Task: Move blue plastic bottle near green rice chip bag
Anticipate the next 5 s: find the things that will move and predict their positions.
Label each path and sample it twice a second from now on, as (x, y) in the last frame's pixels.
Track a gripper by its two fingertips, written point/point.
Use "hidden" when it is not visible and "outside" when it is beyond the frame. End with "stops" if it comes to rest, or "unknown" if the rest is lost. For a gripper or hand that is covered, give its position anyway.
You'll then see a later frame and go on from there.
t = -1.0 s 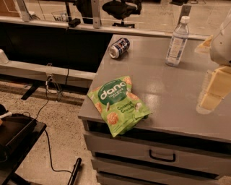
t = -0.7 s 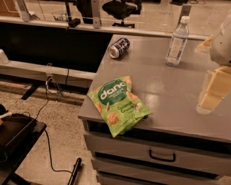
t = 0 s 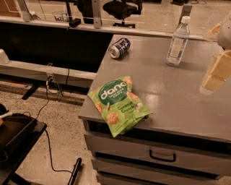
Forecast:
clear plastic bottle with blue label: (178, 42) (178, 42) (178, 42) (178, 42) (178, 42) (178, 42) (178, 42) (177, 42) (177, 43) (173, 44) (168, 45)
robot gripper with yellow fingers: (205, 92)/(204, 37) (208, 76)/(214, 26) (204, 64)/(214, 21) (195, 57)/(208, 18) (185, 53)/(202, 17) (176, 50)/(195, 17) (172, 47)/(191, 17) (172, 44)/(185, 23) (173, 40)/(182, 28) (170, 42)/(178, 29) (167, 44)/(175, 28)

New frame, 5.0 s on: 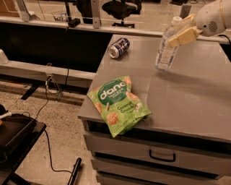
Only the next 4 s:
clear plastic bottle with blue label: (168, 45) (159, 49) (153, 54) (148, 60) (143, 66) (142, 65) (145, 66) stops
robot gripper with yellow fingers: (167, 44)/(175, 28) (159, 49)/(167, 30) (152, 54)/(159, 34) (147, 61)/(152, 39) (142, 67)/(145, 44) (143, 66)/(144, 41) (149, 71)/(144, 38) (158, 72)/(155, 34) (166, 74)/(166, 31)

